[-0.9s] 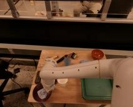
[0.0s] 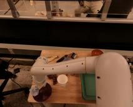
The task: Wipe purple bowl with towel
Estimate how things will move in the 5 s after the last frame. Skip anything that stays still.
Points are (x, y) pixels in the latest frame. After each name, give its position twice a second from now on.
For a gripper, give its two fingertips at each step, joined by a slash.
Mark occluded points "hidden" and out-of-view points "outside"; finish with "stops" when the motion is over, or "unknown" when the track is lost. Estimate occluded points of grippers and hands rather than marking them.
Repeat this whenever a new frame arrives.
light blue towel: (35, 91) (35, 95) (36, 100) (39, 99) (41, 96) (38, 93) (38, 94) (36, 95) (36, 96) stops
robot's right gripper: (39, 89)/(36, 87) (37, 94)/(34, 92) (39, 99)/(36, 97) (44, 99)/(42, 97) (47, 94)/(45, 92) (43, 91)/(40, 88) (43, 92)/(40, 90) (40, 93)/(38, 91) (40, 93)/(37, 91) (44, 96)/(33, 88) (45, 97)/(32, 87)

